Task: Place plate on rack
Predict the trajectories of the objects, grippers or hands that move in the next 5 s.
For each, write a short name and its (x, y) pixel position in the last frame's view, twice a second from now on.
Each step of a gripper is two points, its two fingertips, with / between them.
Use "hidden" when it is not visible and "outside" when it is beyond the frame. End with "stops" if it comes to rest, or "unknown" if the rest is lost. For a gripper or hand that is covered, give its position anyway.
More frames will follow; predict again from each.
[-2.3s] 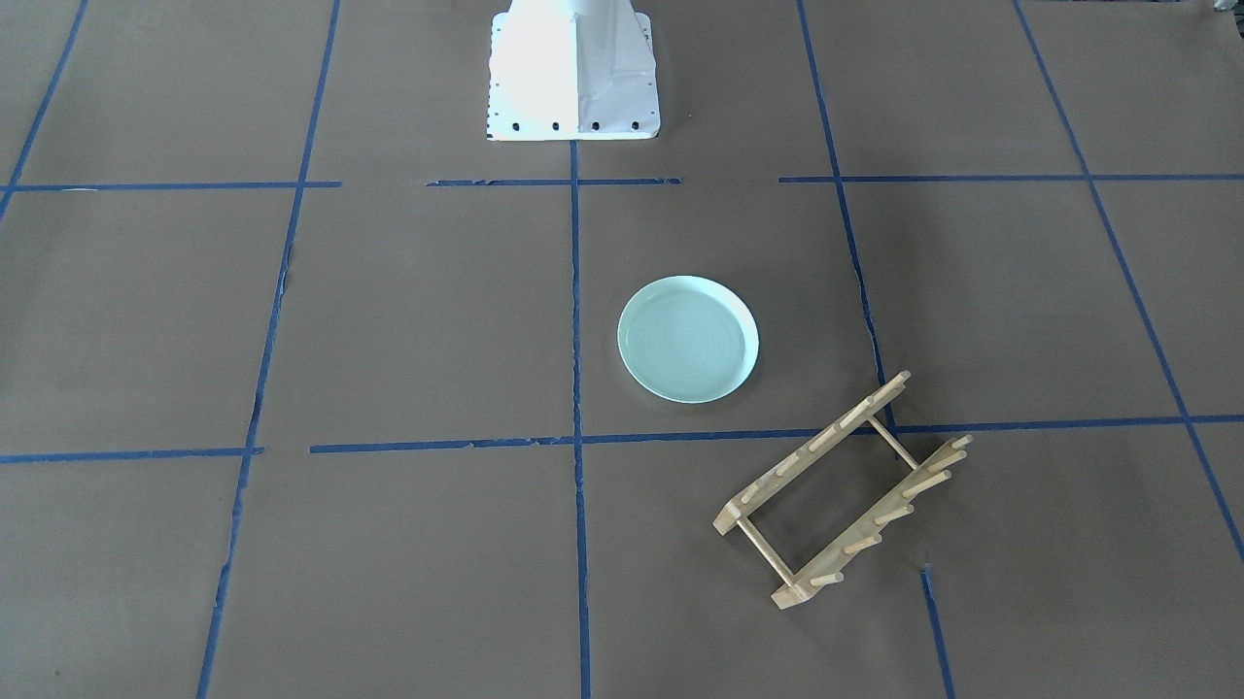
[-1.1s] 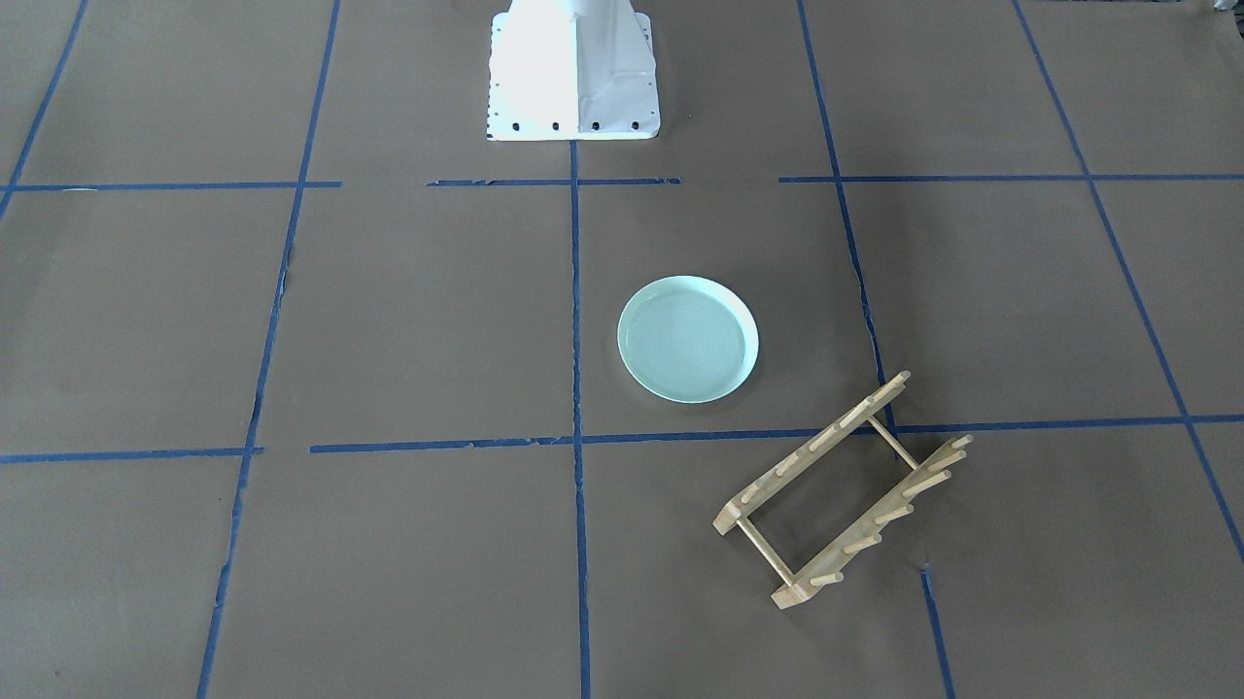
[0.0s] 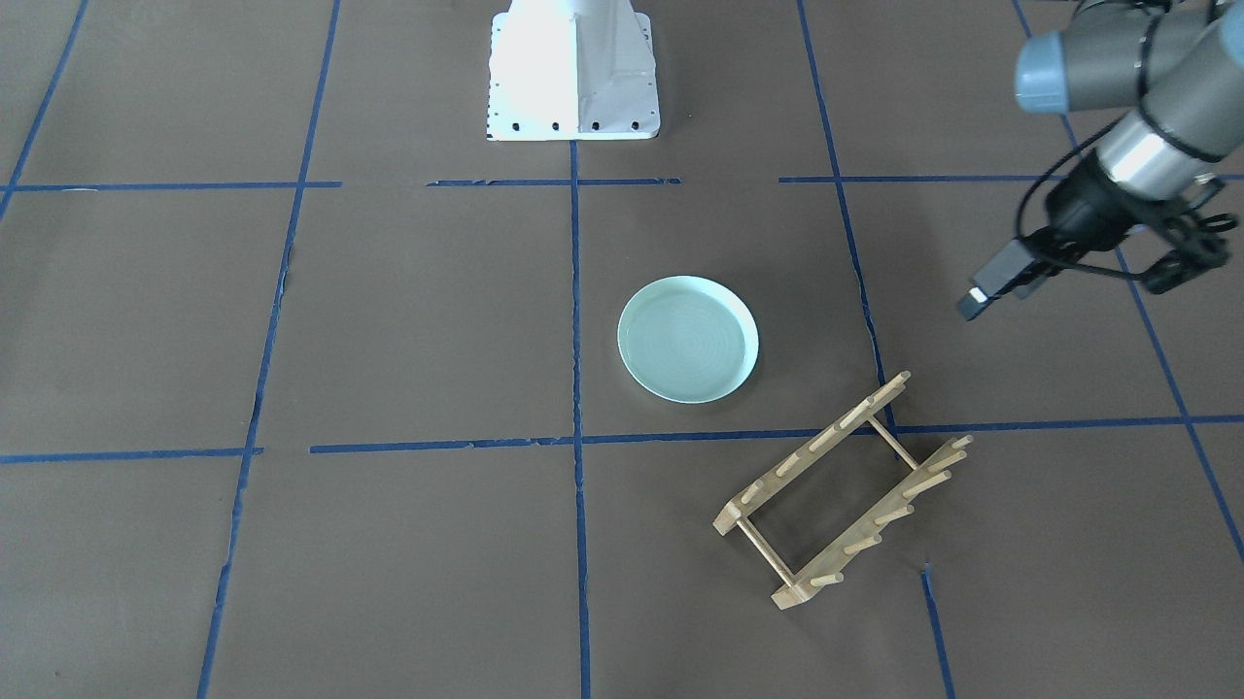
pale mint-green plate: (688, 340) (688, 340) (688, 340) (688, 340) (688, 340) (688, 340) (689, 341) (706, 346) (780, 365) (854, 435) (916, 508)
robot's left gripper: (918, 301)/(867, 323) (736, 318)/(675, 341) (686, 341)/(624, 365) (663, 358)/(603, 383) (656, 368)/(609, 388) (639, 372)/(624, 378) (633, 382)/(629, 383) (639, 344)/(638, 345) (761, 360)/(760, 360) (902, 437)/(902, 437) (924, 491)/(924, 491)

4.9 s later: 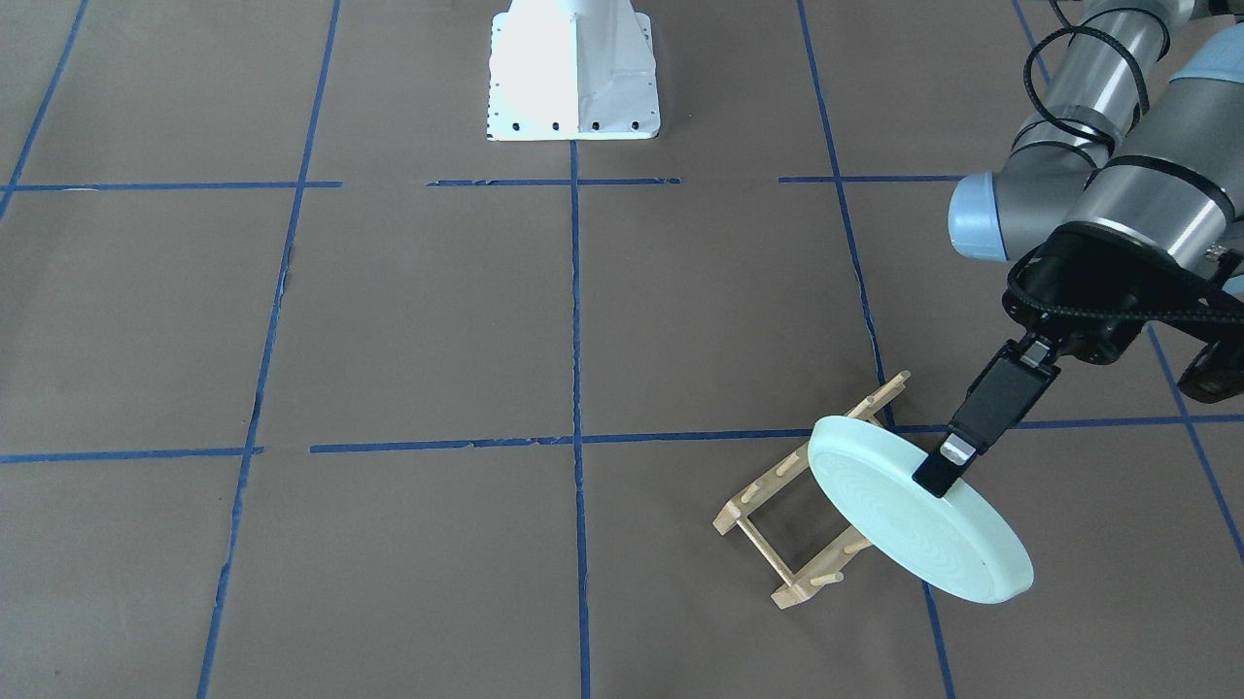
pale mint-green plate: (919, 509) (883, 504) (847, 500) (832, 501) (824, 503) (819, 507) (816, 512) stops
robot's left gripper: (925, 487)/(925, 487) (884, 494)/(883, 493) (846, 490)/(846, 490) (832, 495)/(832, 495) (819, 498)/(818, 498) (812, 495)/(809, 496) (858, 481)/(835, 483) (1038, 397)/(991, 394) outside/(1206, 337) outside outside

